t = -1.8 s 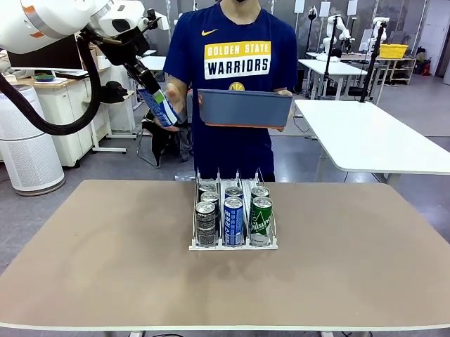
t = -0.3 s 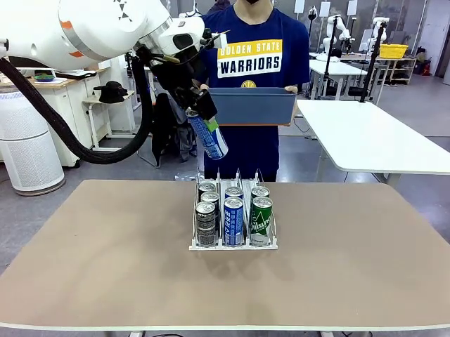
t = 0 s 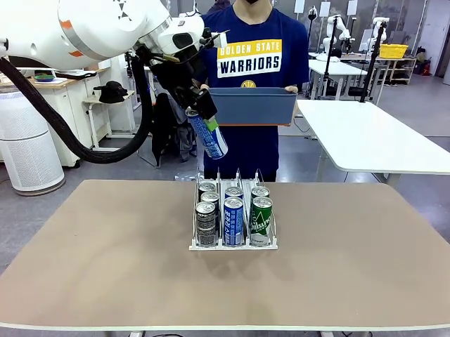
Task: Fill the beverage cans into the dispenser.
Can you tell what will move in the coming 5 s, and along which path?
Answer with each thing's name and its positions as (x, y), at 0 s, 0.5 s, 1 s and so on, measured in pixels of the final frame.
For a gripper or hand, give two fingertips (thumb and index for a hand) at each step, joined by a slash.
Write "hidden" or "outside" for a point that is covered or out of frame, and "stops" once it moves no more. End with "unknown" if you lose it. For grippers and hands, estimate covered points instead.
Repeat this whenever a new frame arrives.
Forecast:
blue Pocari Sweat can: (207, 134) (216, 139) (236, 173) (240, 195) (240, 211) (235, 220) (231, 226) (229, 227) (226, 223) (224, 219) (228, 219)
robot's left gripper: (214, 128)/(202, 122) (224, 136)/(211, 126) (247, 174)/(234, 159) (250, 209)/(237, 193) (251, 210)/(238, 194) (245, 230)/(236, 211) (236, 232)/(229, 213) (236, 234)/(229, 215) (232, 227)/(225, 208) stops

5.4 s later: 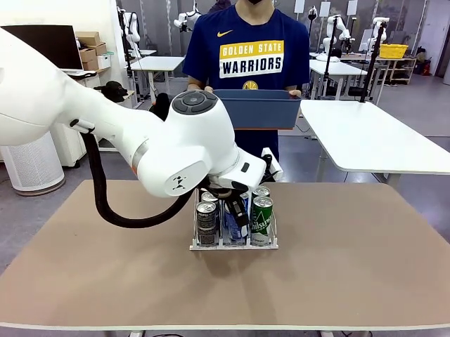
blue Pocari Sweat can: (236, 219) (239, 214) (238, 214) (237, 213) (231, 214) (223, 213) (222, 213) (228, 216) (230, 219) stops
robot's left gripper: (241, 224)/(235, 206) (248, 218)/(241, 202) (244, 215)/(236, 200) (242, 216)/(235, 200) (235, 219)/(228, 203) (224, 220)/(217, 204) (224, 218)/(218, 203) (229, 221)/(224, 206) (232, 224)/(227, 210) (229, 225)/(226, 210) (232, 222)/(229, 202)

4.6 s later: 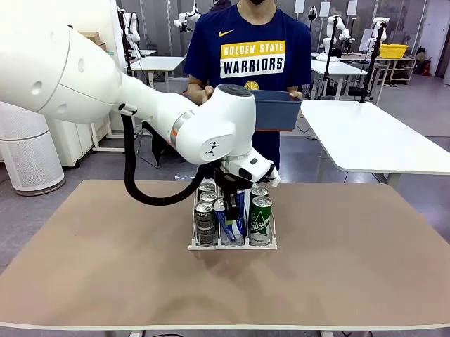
robot's left gripper: (229, 223)/(227, 209) (232, 222)/(229, 200) (234, 211)/(232, 188) (233, 201)/(230, 176) (234, 204)/(231, 177) (234, 200)/(231, 174) (235, 200)/(232, 174) (235, 200)/(232, 174) (226, 181)/(223, 157) (176, 102)/(178, 81) (153, 39)/(148, 23)

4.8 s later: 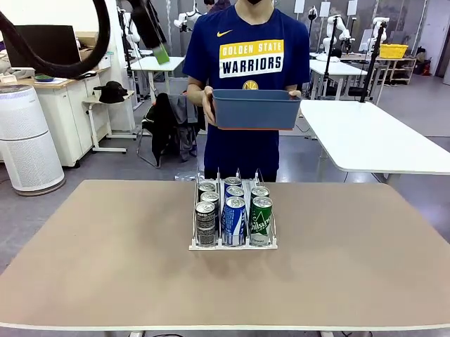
green Chilsung Cider can: hidden hidden hidden hidden (250, 88) (294, 54) (322, 53) (328, 57) (331, 61) (334, 63) (337, 65)
blue-grey plastic bin: (256, 110) (255, 110) (255, 111) (253, 112) (251, 113) (244, 112) (215, 113) (214, 114) (221, 115) (227, 117) (229, 118)
hand on the left: (212, 91)/(214, 119) (215, 92)/(213, 119) (218, 93)/(213, 119) (218, 93)/(211, 119) (216, 94)/(208, 121) (210, 92)/(201, 119) (185, 92)/(176, 109) (183, 94)/(173, 109) (188, 96)/(177, 113) (192, 97)/(181, 115) (195, 97)/(184, 116)
hand on the right: (289, 93)/(299, 115) (286, 89)/(288, 101) (283, 84)/(277, 87) (267, 87)/(262, 88) (249, 80)/(246, 95) (286, 49)/(294, 63) (310, 47)/(323, 65) (317, 51)/(330, 69) (320, 55)/(333, 73) (323, 57)/(336, 76) (327, 58)/(339, 77)
robot's left gripper: (163, 59)/(162, 40) (139, 30)/(128, 19) (140, 28)/(129, 18) (146, 32)/(134, 29) (148, 39)/(135, 38) (146, 32)/(133, 31) stops
robot's right gripper: outside outside outside outside outside outside outside outside outside outside (393, 9)/(382, 8)

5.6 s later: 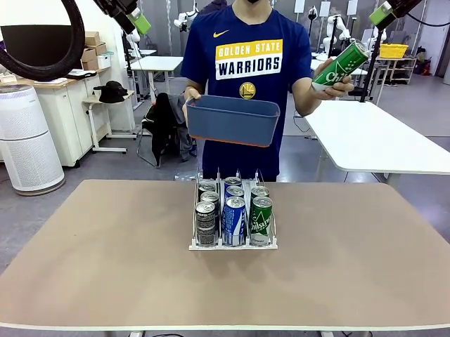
hand on the right: (330, 60)/(343, 79) (332, 58)/(345, 78) (334, 57)/(347, 77) (335, 56)/(347, 77) (334, 56)/(347, 76) (335, 55)/(348, 76) (334, 57)/(348, 78) (333, 58)/(347, 79) (333, 58)/(347, 79) (333, 58)/(347, 80) (332, 55)/(357, 86)
robot's right gripper: (378, 29)/(372, 22) (374, 37)/(368, 30) (371, 46)/(365, 40) (365, 52)/(360, 46) (356, 58)/(351, 52) (351, 61)/(348, 58) stops

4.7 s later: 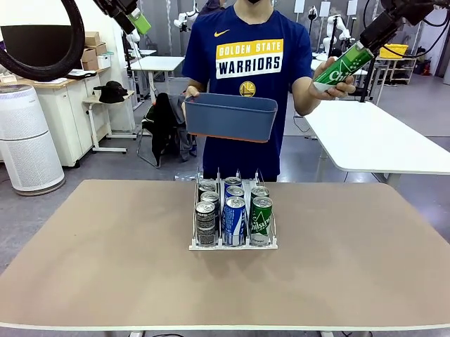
green Chilsung Cider can: (343, 67) (342, 69) (342, 69) (342, 70) (343, 73) (346, 87) (342, 121) (332, 155) (333, 153) (335, 161) (341, 190)
blue-grey plastic bin: (231, 117) (229, 117) (224, 117) (227, 118) (240, 110) (247, 110) (245, 112) (246, 112) (246, 112) (247, 111) (247, 108)
hand on the left: (198, 95)/(186, 115) (195, 95)/(184, 116) (190, 96)/(179, 121) (192, 97)/(182, 123) (204, 92)/(197, 120) (211, 92)/(204, 119) (210, 93)/(203, 120) (209, 93)/(203, 121) (208, 93)/(204, 121) (204, 92)/(204, 120) (203, 88)/(204, 117)
hand on the right: (333, 58)/(347, 80) (332, 53)/(364, 91) (332, 55)/(359, 90) (326, 65)/(346, 98) (284, 92)/(287, 118) (285, 92)/(291, 117) (283, 94)/(289, 118) (283, 95)/(289, 119) (284, 95)/(290, 119) (285, 94)/(291, 117) (286, 90)/(289, 114)
robot's right gripper: (352, 63)/(348, 59) (352, 64)/(348, 60) (352, 64)/(348, 60) (352, 64)/(348, 60) (351, 65)/(347, 62) (360, 79)/(353, 77) (350, 112)/(341, 115) (341, 149)/(333, 152) (342, 143)/(333, 147) (344, 150)/(335, 154) (351, 180)/(343, 187)

